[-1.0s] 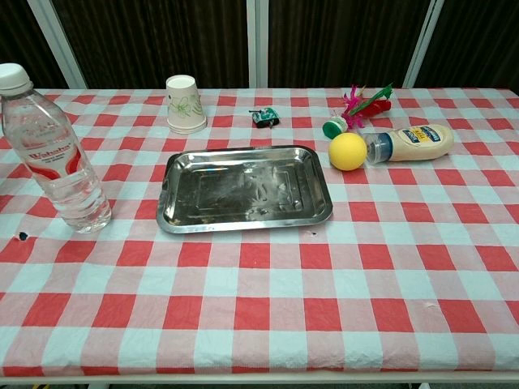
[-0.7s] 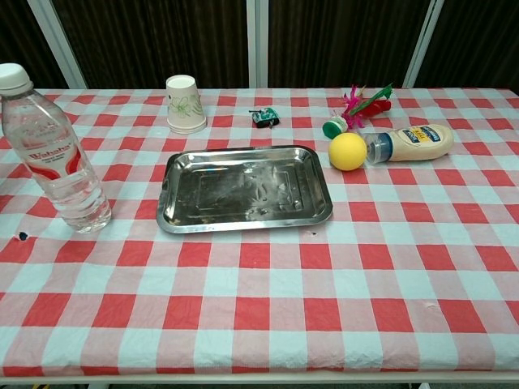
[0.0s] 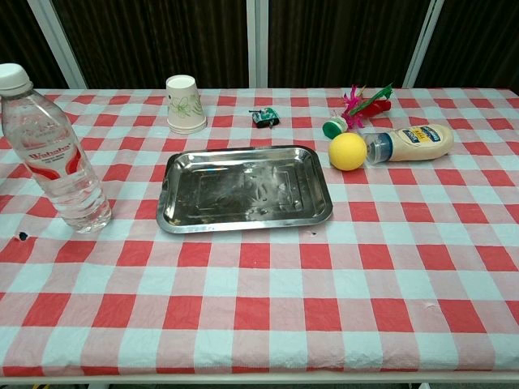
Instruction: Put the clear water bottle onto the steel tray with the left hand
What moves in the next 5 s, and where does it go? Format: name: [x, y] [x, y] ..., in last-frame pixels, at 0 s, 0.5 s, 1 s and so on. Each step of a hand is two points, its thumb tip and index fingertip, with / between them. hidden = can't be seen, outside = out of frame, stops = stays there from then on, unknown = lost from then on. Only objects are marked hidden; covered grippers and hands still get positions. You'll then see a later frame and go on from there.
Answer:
clear water bottle: [54, 154] [54, 154] [55, 154] [60, 139] [70, 67] [75, 49] [92, 50] [137, 39] [101, 15] [89, 6] [143, 46]
left robot hand: outside [32, 186]/[10, 140] [73, 180]/[54, 139] [94, 155]/[83, 123] [109, 86]/[90, 53] [112, 70]/[92, 40] [130, 72]/[109, 42] [173, 59]/[152, 31] [138, 35]/[116, 9] [128, 28]/[106, 3] [177, 66]/[156, 37]

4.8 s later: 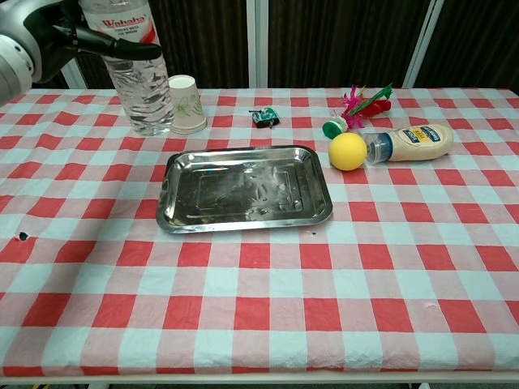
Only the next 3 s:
clear water bottle: [126, 30] [168, 69] [203, 102] [221, 123] [230, 132] stops
left robot hand: [161, 52]/[139, 23] [203, 88]/[182, 57] [237, 119]/[215, 86] [252, 140]/[229, 103] [256, 135]/[222, 75] [234, 2]/[199, 0] outside

